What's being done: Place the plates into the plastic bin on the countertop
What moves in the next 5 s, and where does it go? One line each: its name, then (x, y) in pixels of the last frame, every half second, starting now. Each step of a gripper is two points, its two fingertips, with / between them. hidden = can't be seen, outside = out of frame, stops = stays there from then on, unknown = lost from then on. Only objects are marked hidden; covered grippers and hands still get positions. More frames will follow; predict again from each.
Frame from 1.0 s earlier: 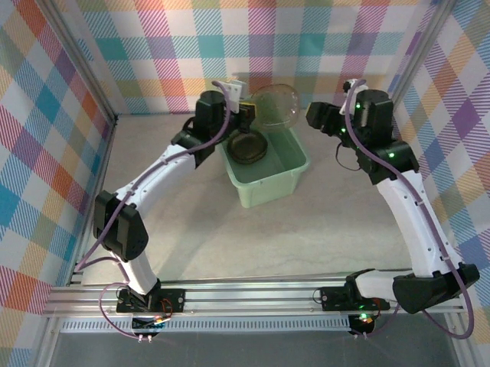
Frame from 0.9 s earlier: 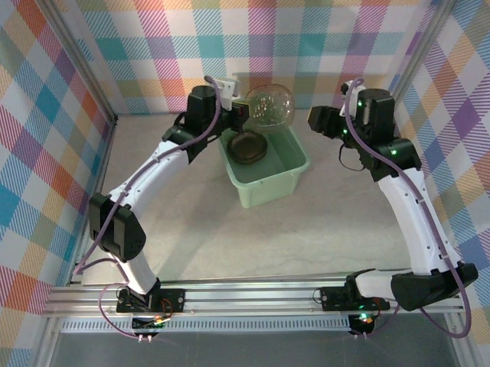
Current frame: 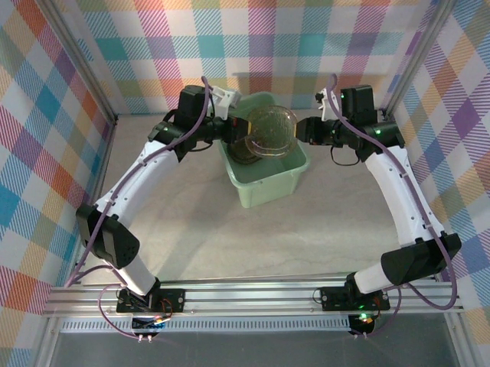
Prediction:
clear plastic plate: (271, 132) (270, 130) (269, 127) (269, 123) (265, 124) (258, 131) (251, 138) (248, 143) stops
robot's left gripper: (250, 126)/(250, 126) (250, 126)/(250, 126) (244, 122)/(251, 123) (211, 102)/(227, 101) (181, 105)/(196, 101) (175, 111)/(188, 105) (172, 116)/(186, 111) stops
robot's right gripper: (296, 131)/(303, 131) (296, 132)/(297, 132) (294, 130)/(294, 130) (292, 127)/(292, 127) (275, 135)/(275, 135) (267, 133)/(267, 133) (259, 142)/(259, 142) (256, 150)/(256, 150) (257, 154)/(257, 154) (254, 150)/(259, 158) (251, 142)/(267, 159)

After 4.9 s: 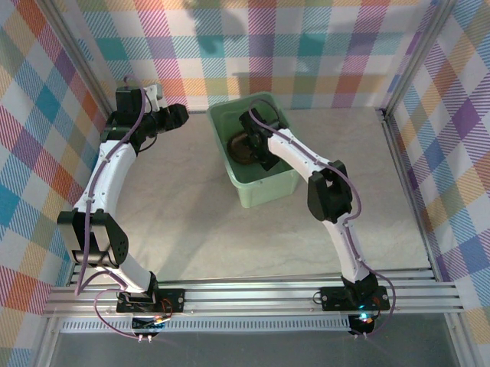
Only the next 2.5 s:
robot's left gripper: (171, 117)/(185, 112) (171, 129)/(184, 124) (154, 164)/(170, 159) (150, 181)/(176, 177) (153, 182)/(179, 179) (154, 181)/(180, 179)
robot's right gripper: (252, 146)/(266, 162) (245, 113)/(271, 125) (330, 146)/(359, 155) (330, 176)/(357, 183) (331, 183)/(358, 186) (323, 178)/(348, 178)

